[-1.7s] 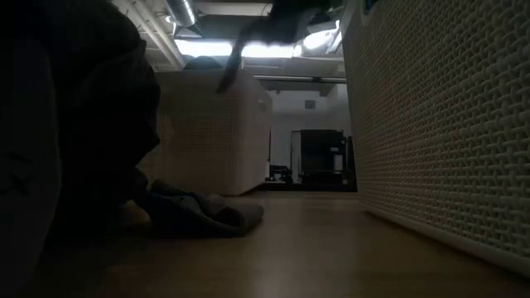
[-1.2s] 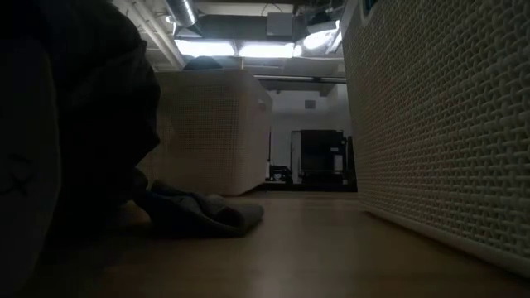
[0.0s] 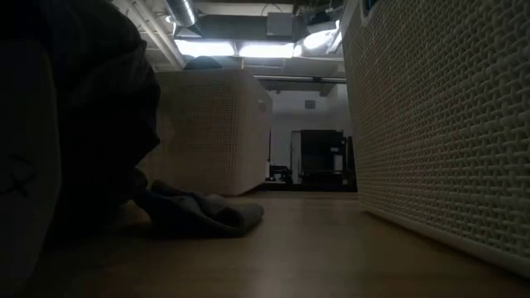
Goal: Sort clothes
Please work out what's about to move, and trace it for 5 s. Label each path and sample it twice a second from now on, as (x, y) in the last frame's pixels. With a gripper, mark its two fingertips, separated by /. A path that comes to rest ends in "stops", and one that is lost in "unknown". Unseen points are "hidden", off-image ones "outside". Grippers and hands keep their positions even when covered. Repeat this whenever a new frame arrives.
grey sock: (199, 211) (199, 211) (199, 211) (199, 211) (199, 211) (199, 211) (199, 211) (199, 211) (199, 211) (199, 210) (201, 190)
large dark garment with label: (65, 128) (65, 128) (65, 128) (65, 128) (65, 128) (32, 122) (31, 121) (40, 123) stops
right gripper: outside outside outside (149, 21)/(156, 43) (142, 64)/(149, 87) (181, 45)/(177, 74) (176, 59)/(182, 80) (173, 71)/(183, 93) (178, 127)/(182, 151) (190, 188)/(200, 193) (195, 173)/(208, 176)

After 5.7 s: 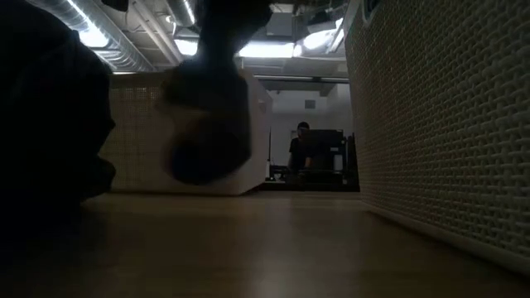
grey sock: (209, 120) (305, 51) hidden hidden hidden hidden hidden hidden hidden hidden hidden
large dark garment with label: (40, 123) (40, 123) (40, 123) (40, 123) (40, 123) (40, 123) (40, 123) (40, 123) (48, 123) (89, 128) (94, 133)
right gripper: (205, 66)/(217, 68) outside outside outside outside outside outside outside (131, 33)/(144, 52) (149, 103)/(161, 124) (144, 132)/(156, 149)

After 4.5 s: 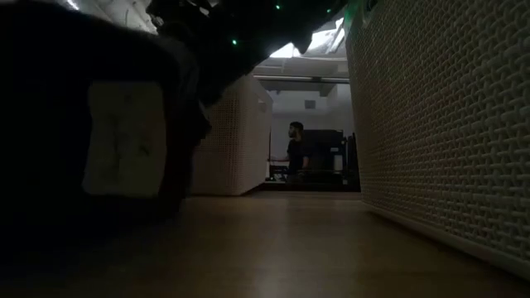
large dark garment with label: (89, 128) (94, 133) (98, 138) (101, 142) (116, 133) (154, 106) (191, 78) (234, 23) (269, 2) hidden hidden
right gripper: (149, 103)/(161, 124) (144, 132)/(156, 149) (139, 161)/(150, 174) (136, 181)/(145, 190) (134, 185)/(142, 193) outside outside outside outside outside outside

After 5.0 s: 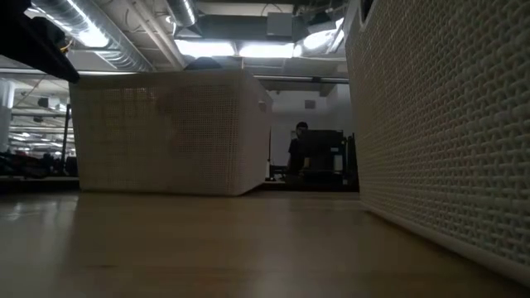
white woven basket: (450, 124) (447, 127) (445, 128) (444, 128) stops
left gripper: (79, 76)/(75, 82) (84, 74)/(79, 80) (83, 86)/(79, 93) (84, 81)/(80, 87) (89, 56)/(85, 62) (97, 50)/(93, 57) (104, 53)/(99, 60) (110, 56)/(106, 63) (120, 46)/(116, 52) (143, 37)/(140, 44) (151, 41)/(148, 48)

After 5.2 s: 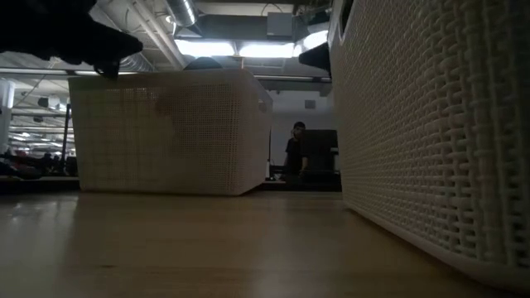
left gripper: (142, 44)/(140, 50) (135, 56)/(132, 63) (131, 60)/(129, 67) (131, 60)/(128, 67) (130, 63)/(128, 70) (130, 64)/(128, 70) (131, 67)/(128, 74) (136, 70)/(133, 77) stops
right gripper: (298, 56)/(301, 62) (319, 74)/(322, 80) outside outside outside outside outside outside outside outside outside

